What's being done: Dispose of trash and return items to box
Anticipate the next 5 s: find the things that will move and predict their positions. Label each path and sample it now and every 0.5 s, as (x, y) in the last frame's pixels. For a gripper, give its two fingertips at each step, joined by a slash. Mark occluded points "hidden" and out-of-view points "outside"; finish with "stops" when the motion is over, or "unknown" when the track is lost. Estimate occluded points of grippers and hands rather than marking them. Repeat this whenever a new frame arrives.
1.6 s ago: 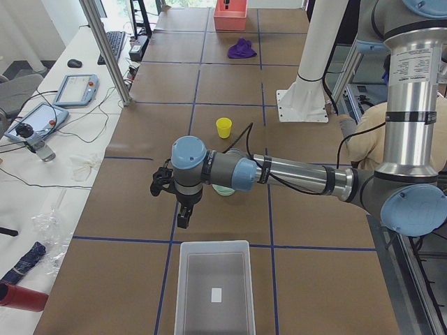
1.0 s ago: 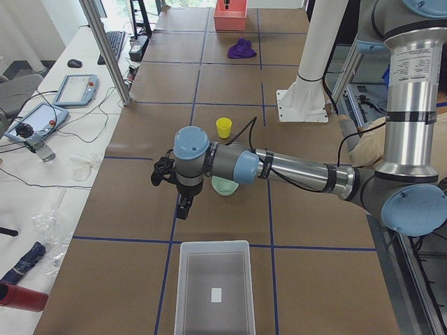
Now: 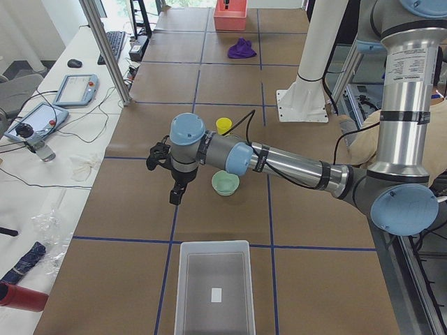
yellow cup: (223, 128) (223, 128) (223, 128) (223, 128) (223, 128) (223, 128) (223, 128) (220, 126) (203, 114) (198, 153) (196, 206)
robot's left gripper: (178, 202)/(188, 181) (184, 178)/(195, 160) (212, 134)/(216, 119) (227, 131)/(229, 117) (224, 134)/(225, 121) (221, 139)/(222, 126) (221, 141)/(222, 131) (222, 130)/(222, 130) (201, 116)/(201, 115) (180, 151)/(180, 151) (176, 214)/(176, 213)
robot's right gripper: (227, 11)/(226, 6) (226, 11)/(224, 6) (227, 12)/(225, 7) (227, 12)/(225, 7) (227, 13)/(225, 8) (227, 13)/(225, 9) (227, 14)/(225, 9) (227, 14)/(225, 10) (229, 20)/(226, 16) (234, 30)/(231, 27) (236, 37)/(235, 33)

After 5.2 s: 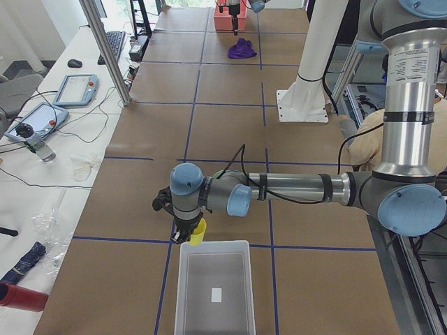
yellow cup: (196, 232) (207, 258) (210, 263) stops
purple cloth: (242, 49) (242, 49) (242, 49) (242, 49) (240, 48) (238, 46) (235, 44) (233, 30) (230, 12) (229, 5) (231, 9)
robot's left gripper: (188, 239)/(188, 238) (201, 267)/(201, 267) (205, 270)/(205, 270) (206, 267)/(210, 261) (196, 251)/(205, 239) (183, 212)/(191, 199) (196, 179)/(201, 165) (208, 169)/(211, 155) (210, 168)/(213, 154) (211, 169)/(214, 155) (222, 173)/(224, 159)
robot's right gripper: (236, 37)/(235, 33) (236, 37)/(234, 33) (236, 38)/(235, 34) (238, 41)/(237, 37) (240, 44)/(239, 39) (241, 45)/(241, 43) (237, 38)/(237, 38) (226, 6)/(226, 6) outside outside outside

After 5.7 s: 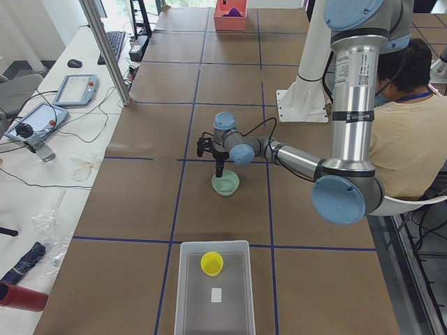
pale green bowl: (225, 183) (218, 178) (211, 186) (204, 226) (197, 266) (198, 286) (202, 299) (205, 306) stops
robot's left gripper: (218, 177)/(220, 165) (218, 176)/(218, 172) (211, 163)/(211, 163) (193, 189)/(193, 188) (197, 254)/(197, 254) (204, 273)/(205, 273) (206, 288)/(206, 287) (200, 281)/(208, 264) (191, 227)/(200, 205) (202, 182)/(209, 163) (198, 194)/(209, 176)
robot's right gripper: (225, 7)/(224, 3) (224, 8)/(224, 5) (224, 8)/(225, 6) (225, 11)/(225, 9) (225, 15)/(226, 13) (225, 16)/(226, 14) (225, 16)/(226, 14) (226, 16)/(226, 13) (225, 14)/(226, 11) stops

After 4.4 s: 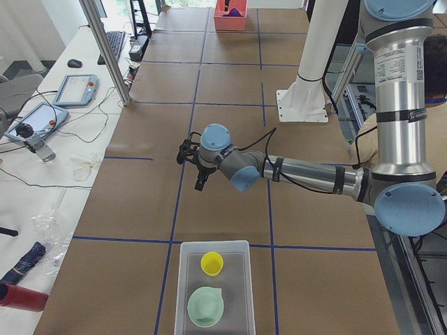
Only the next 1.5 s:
robot's left gripper: (199, 187)/(207, 168) (200, 189)/(211, 171) (201, 209)/(211, 189) (195, 211)/(206, 189)

